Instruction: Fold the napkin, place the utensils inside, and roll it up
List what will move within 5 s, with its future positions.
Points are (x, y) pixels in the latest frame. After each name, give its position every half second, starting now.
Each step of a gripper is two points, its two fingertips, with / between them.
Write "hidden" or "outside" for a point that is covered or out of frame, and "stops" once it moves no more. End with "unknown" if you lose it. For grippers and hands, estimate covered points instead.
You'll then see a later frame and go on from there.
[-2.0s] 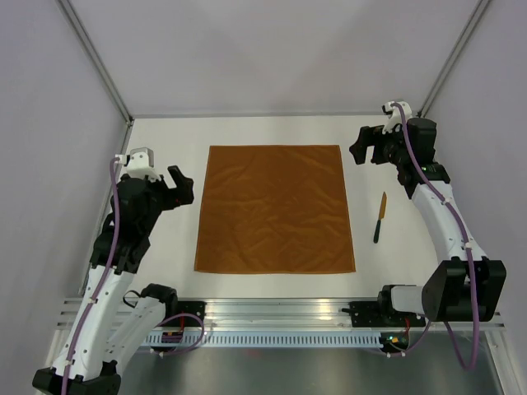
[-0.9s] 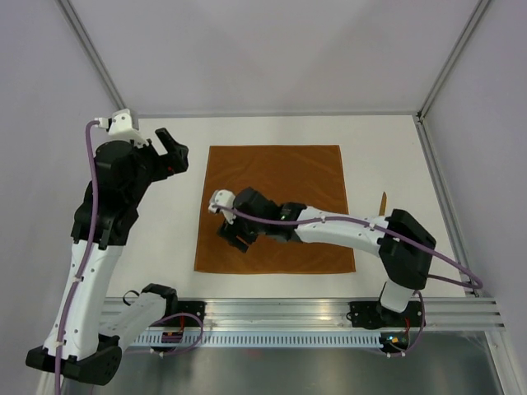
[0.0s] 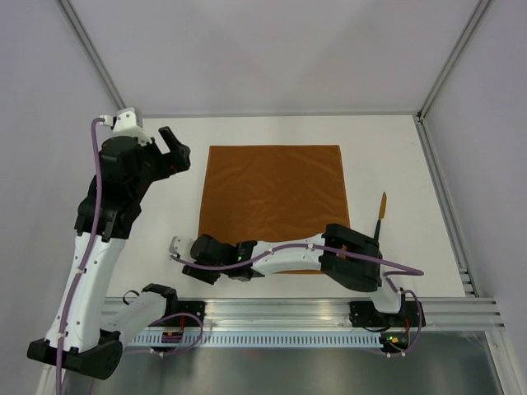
brown cloth napkin: (275, 210) (275, 210) (275, 210) (275, 210) (275, 210) (275, 210) (271, 212) (267, 215) (271, 214) (279, 208) (287, 200)
robot's left gripper: (157, 156)/(187, 148) (158, 158)/(188, 149) (159, 160)/(189, 151) (160, 162)/(189, 153) (160, 164)/(189, 155) (161, 165)/(190, 157) (156, 160)/(186, 151) (149, 155)/(180, 146) (150, 150)/(180, 140) (157, 141)/(186, 131) (162, 138)/(191, 129)
robot's right gripper: (198, 274)/(202, 261) (188, 266)/(193, 256) (191, 268)/(198, 256) (191, 272)/(198, 260) (192, 270)/(196, 263) (194, 268)/(195, 266) (192, 264)/(192, 264) (184, 265)/(184, 265) (190, 239)/(190, 239) (249, 187)/(249, 187) (285, 158)/(285, 158)

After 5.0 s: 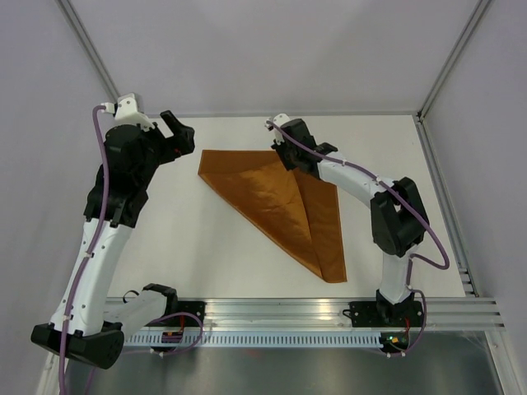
robot's left gripper: (162, 138)/(191, 129) (164, 138)/(192, 129) (167, 139)/(195, 130) (169, 137)/(197, 128) (170, 137)/(198, 128) (171, 137)/(199, 128) (173, 140)/(200, 131) (178, 142)/(205, 135) (190, 162)/(213, 156) (198, 162)/(220, 157) (201, 163)/(223, 157)
robot's right gripper: (288, 157)/(288, 157) (311, 151)/(311, 151) (317, 148)/(317, 148) (322, 143)/(322, 143) (327, 141)/(327, 141) (329, 146)/(329, 146) (326, 149)/(333, 147) (338, 143)/(350, 139) (395, 207)/(410, 204) (381, 217)/(395, 216) (377, 224)/(391, 224)

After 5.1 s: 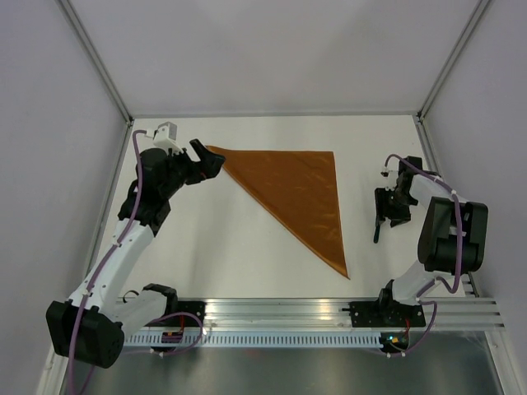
gold knife with dark handle: (380, 217) (383, 218) (385, 217) (385, 215) (385, 214) (385, 215) (385, 215) (385, 213) (384, 208) (377, 196) (340, 185)
robot's left gripper: (201, 162)/(223, 157) (201, 157)/(223, 152) (201, 152)/(223, 146) (193, 150)/(216, 143) (191, 151)/(214, 143) (191, 148)/(215, 141) (192, 146)/(216, 139) stops
robot's right gripper: (376, 224)/(390, 225) (381, 224)/(388, 224) (386, 223)/(387, 223) (386, 219)/(387, 219) (387, 218)/(388, 218) (385, 219)/(390, 218) (385, 219)/(391, 218) (388, 219)/(388, 219) (386, 212)/(386, 212) (382, 196)/(382, 196) (348, 184)/(348, 184)

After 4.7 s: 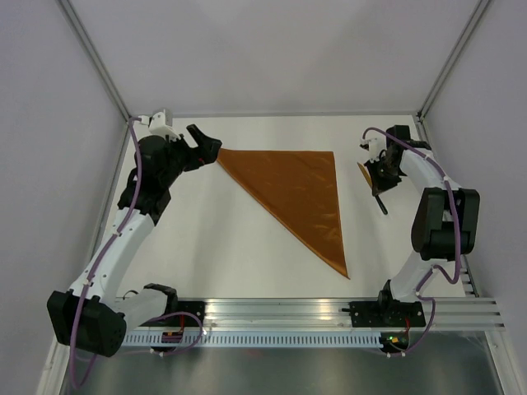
gold knife with dark handle: (372, 188) (317, 182) (285, 196) (271, 202) (268, 204) stops
robot's right gripper: (375, 193)/(375, 193) (321, 186)/(321, 186) (286, 200)/(286, 200) (274, 206)/(274, 206) (272, 207)/(272, 207) (270, 205)/(270, 205) (269, 203)/(269, 203) (269, 205)/(269, 205) (268, 206)/(269, 205) (265, 209)/(271, 204) (259, 190)/(270, 181)

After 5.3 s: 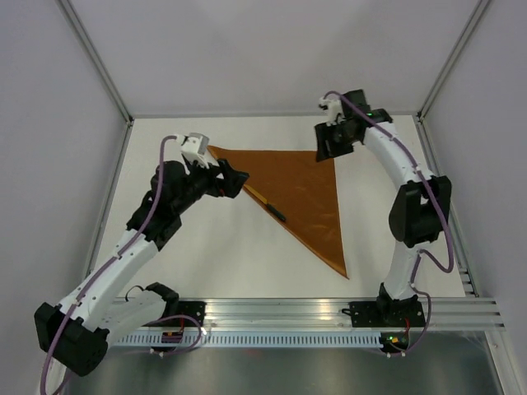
brown cloth napkin: (294, 194) (294, 194) (294, 194) (294, 194) (294, 194) (294, 194) (294, 194) (294, 193) (293, 192) (291, 189) (288, 185)
robot's left gripper: (222, 167)/(246, 172) (290, 225)/(307, 247) (323, 255)/(332, 278) (340, 270)/(346, 286) (347, 272)/(351, 284) (347, 273)/(351, 285) (347, 272)/(349, 276) (345, 267)/(345, 267) (352, 253)/(352, 253) (326, 225)/(326, 225) (285, 191)/(285, 191)
robot's right gripper: (317, 160)/(330, 156) (367, 172)/(380, 174) (371, 169)/(384, 171) stops

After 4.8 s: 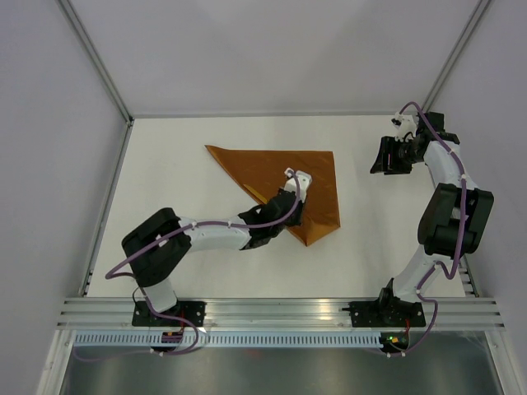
brown cloth napkin: (290, 188) (285, 182) (283, 180) stops
robot's left gripper: (303, 203)/(303, 203) (266, 179)/(266, 179) (255, 177)/(255, 177) (251, 176)/(251, 176) (245, 175)/(245, 175) (245, 178)/(247, 178) (234, 177)/(248, 173) (202, 151)/(212, 143) (205, 160)/(213, 153) (208, 154)/(214, 148) (211, 151)/(213, 149)

